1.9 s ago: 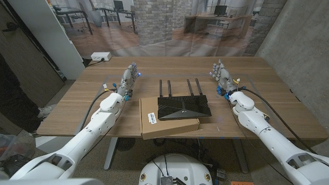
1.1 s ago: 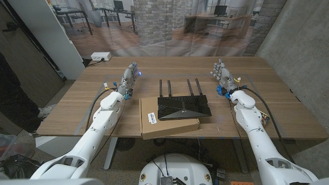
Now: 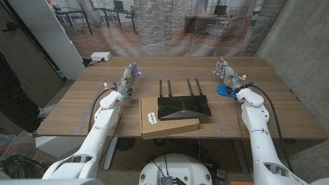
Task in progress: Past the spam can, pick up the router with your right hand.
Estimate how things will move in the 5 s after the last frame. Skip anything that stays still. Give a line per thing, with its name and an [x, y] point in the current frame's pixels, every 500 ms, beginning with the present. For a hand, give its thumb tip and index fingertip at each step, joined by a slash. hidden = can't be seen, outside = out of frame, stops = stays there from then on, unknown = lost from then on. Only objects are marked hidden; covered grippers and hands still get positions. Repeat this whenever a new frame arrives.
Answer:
right robot hand: [222, 57]/[217, 63] [223, 57]/[218, 63] [224, 58]/[219, 64] [226, 59]/[221, 66] [227, 61]/[222, 68] [228, 63]/[223, 71] [229, 65]/[224, 73] [229, 67]/[224, 75] [230, 69]/[224, 77] [230, 70]/[225, 79] [231, 71]/[225, 81]

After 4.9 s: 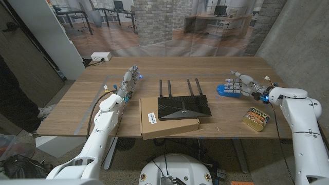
right robot hand: [231, 71]/[225, 80] [231, 73]/[225, 83] [229, 74]/[223, 85] [227, 75]/[222, 86] [225, 77]/[220, 88] [223, 79]/[219, 90] [222, 82]/[219, 93] [222, 85]/[220, 96] [221, 87]/[220, 98] [220, 89]/[219, 101] [219, 91]/[217, 103]

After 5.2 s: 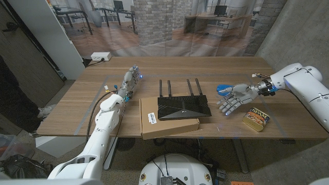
right robot hand: [218, 91]/[217, 103] [217, 93]/[215, 105] [216, 95]/[213, 106] [214, 97]/[212, 108] [213, 99]/[211, 110] [211, 101]/[211, 112] [209, 102]/[210, 113] [207, 104]/[208, 115] [205, 105]/[207, 117] [204, 107]/[207, 118] [204, 110]/[206, 119]

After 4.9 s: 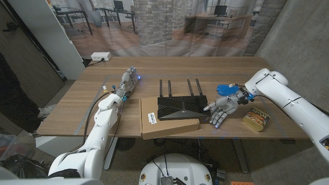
black router with four antennas: [184, 105] [184, 105] [183, 105] [183, 103] [183, 102] [184, 101] [185, 98] [187, 96] [189, 94] [190, 92] [191, 90]
right robot hand: [204, 109]/[206, 119] [204, 110]/[206, 118] [205, 109]/[207, 113] [205, 105]/[207, 109] [206, 102]/[207, 106] [207, 99]/[209, 103] [208, 96]/[210, 99] [210, 93]/[211, 96] [211, 89]/[213, 92] [212, 85]/[214, 88] [213, 81]/[215, 84]

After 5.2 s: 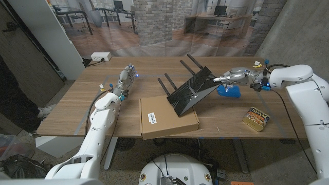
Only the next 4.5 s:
black router with four antennas: [191, 89] [193, 87] [195, 87] [197, 87] [199, 88] [200, 87] [200, 87] [201, 86] [202, 84] [201, 82]
left robot hand: [127, 66]/[131, 64] [127, 66]/[130, 64] [127, 66]/[130, 64] [127, 66]/[130, 64] [126, 66]/[129, 64] [125, 66]/[128, 64] [124, 67]/[127, 64] [122, 67]/[126, 65] stops
right robot hand: [214, 80]/[215, 83] [214, 77]/[215, 79] [214, 72]/[216, 73] [214, 70]/[216, 70] [214, 67]/[217, 66] [213, 65]/[216, 63] [212, 63]/[216, 61] [212, 61]/[215, 59] [211, 58]/[215, 57] [211, 56]/[214, 54]

